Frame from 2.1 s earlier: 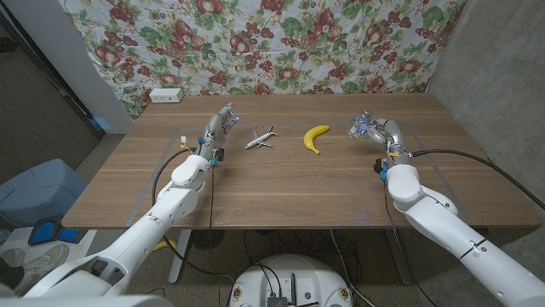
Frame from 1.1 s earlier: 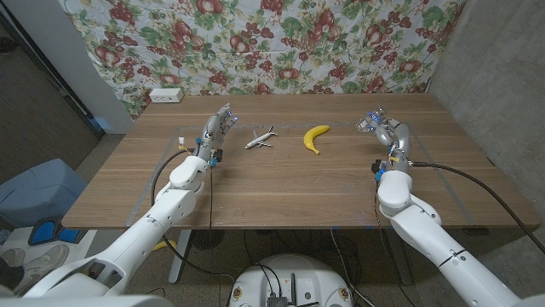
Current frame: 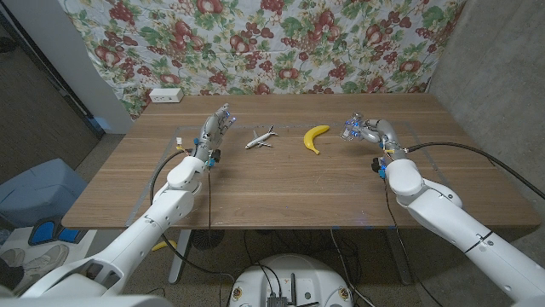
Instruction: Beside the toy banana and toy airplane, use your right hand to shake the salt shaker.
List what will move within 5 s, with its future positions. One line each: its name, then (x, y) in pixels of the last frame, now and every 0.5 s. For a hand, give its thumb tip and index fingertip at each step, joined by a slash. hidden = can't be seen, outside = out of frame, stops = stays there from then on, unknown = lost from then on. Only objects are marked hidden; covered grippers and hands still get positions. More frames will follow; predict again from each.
clear glass salt shaker: (350, 131) (350, 131) (353, 127) (363, 122) (367, 121) (360, 123) (351, 128) (350, 129) (357, 124) stops
right robot hand: (354, 131)/(347, 125) (354, 132)/(347, 124) (358, 129)/(353, 119) (368, 125)/(366, 113) (371, 125)/(370, 112) (364, 126)/(361, 114) (355, 129)/(349, 120) (355, 130)/(348, 122) (361, 126)/(357, 115) (368, 124)/(366, 111) (364, 126)/(361, 114)

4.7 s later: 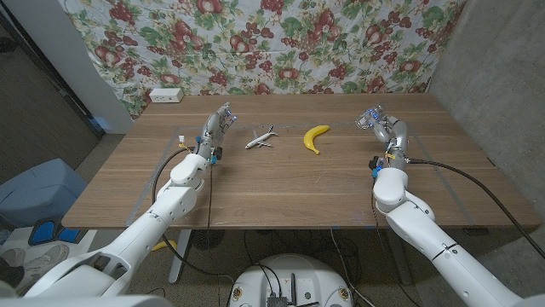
clear glass salt shaker: (365, 120) (356, 125) (350, 128) (351, 127) (356, 125) (364, 121) (361, 123) (354, 126) (348, 129) (354, 124) (365, 118)
right robot hand: (370, 124)/(369, 111) (361, 127)/(356, 117) (354, 129)/(347, 121) (356, 128)/(349, 119) (360, 127)/(356, 116) (369, 124)/(367, 112) (365, 125)/(362, 114) (358, 128)/(353, 119) (353, 130)/(345, 122) (359, 126)/(353, 115) (370, 121)/(367, 108)

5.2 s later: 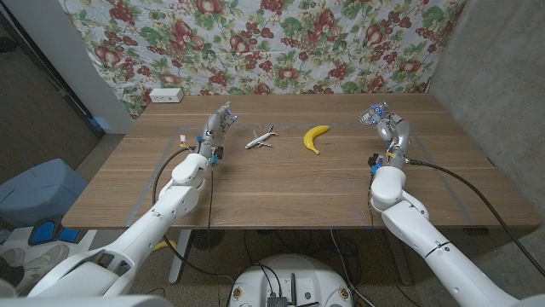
clear glass salt shaker: (370, 117) (370, 117) (368, 120) (364, 125) (361, 129) (360, 132) (360, 135) (358, 139) (357, 142) stops
right robot hand: (375, 120)/(373, 107) (375, 121)/(374, 107) (370, 123)/(370, 111) (364, 127)/(365, 116) (361, 131)/(362, 120) (359, 135)/(361, 124) (356, 139)/(360, 128) (354, 143)/(359, 131) (353, 146)/(358, 134) stops

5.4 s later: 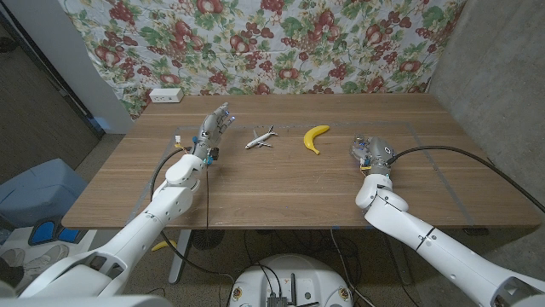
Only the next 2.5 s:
right robot hand: (353, 151)/(358, 140) (350, 152)/(358, 138) (353, 145)/(360, 136) (356, 141)/(360, 129) (360, 136)/(359, 123) (365, 131)/(367, 113)

